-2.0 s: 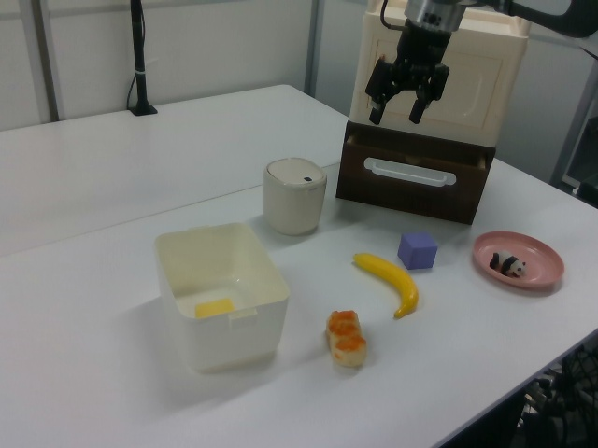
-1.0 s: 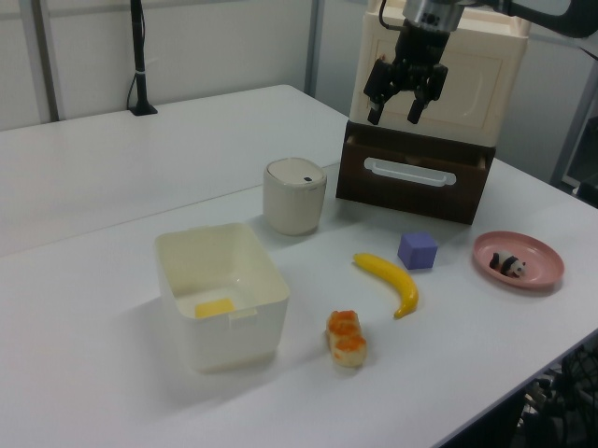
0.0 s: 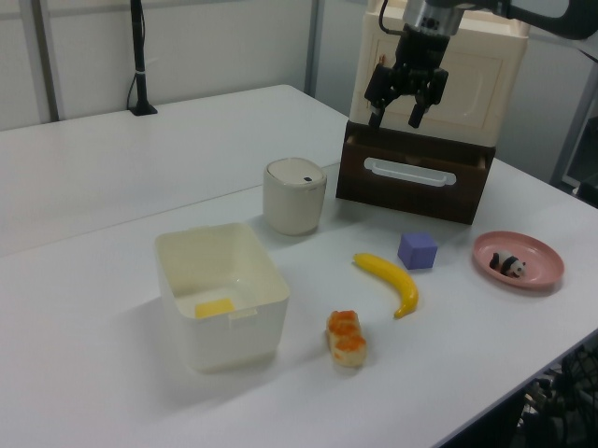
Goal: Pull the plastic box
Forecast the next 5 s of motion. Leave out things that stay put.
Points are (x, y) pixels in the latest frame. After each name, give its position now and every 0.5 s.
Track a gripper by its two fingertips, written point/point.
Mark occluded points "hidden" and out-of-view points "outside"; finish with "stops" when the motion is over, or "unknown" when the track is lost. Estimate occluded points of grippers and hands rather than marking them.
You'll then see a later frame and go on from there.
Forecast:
purple cube: (418, 251) (418, 251) (418, 251) (418, 251) (418, 251) (418, 251) (418, 245) (406, 231) (396, 231) (391, 243) (391, 243)
gripper: (412, 127)/(375, 128) (406, 141)/(368, 141) (439, 171)/(402, 177) (447, 201)/(411, 207) (443, 222)/(408, 231) (440, 240)/(406, 251) (434, 244)/(413, 252) (413, 217)/(392, 224) (413, 226)/(392, 234) (419, 224)/(385, 236) (361, 226)/(330, 242)

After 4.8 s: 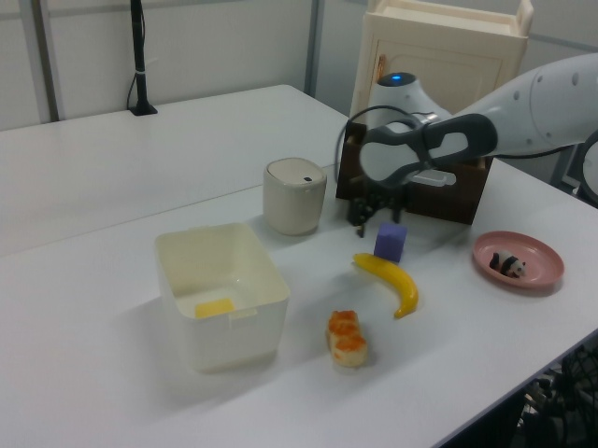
white plastic box: (221, 295) (221, 295) (221, 295) (221, 295) (221, 295) (222, 295) (231, 291) (253, 283) (269, 277) stops
yellow block: (215, 312) (215, 312) (215, 312) (215, 312) (215, 312) (215, 312) (224, 307) (246, 298) (261, 292) stops
gripper: (395, 222)/(362, 235) (331, 203)/(299, 219) (282, 186)/(251, 203) (253, 215)/(243, 246) (251, 247)/(258, 280) (255, 262)/(264, 294) (266, 266)/(275, 299) (284, 260)/(293, 291) (302, 251)/(309, 283) (294, 200)/(276, 231) (363, 150)/(327, 161)

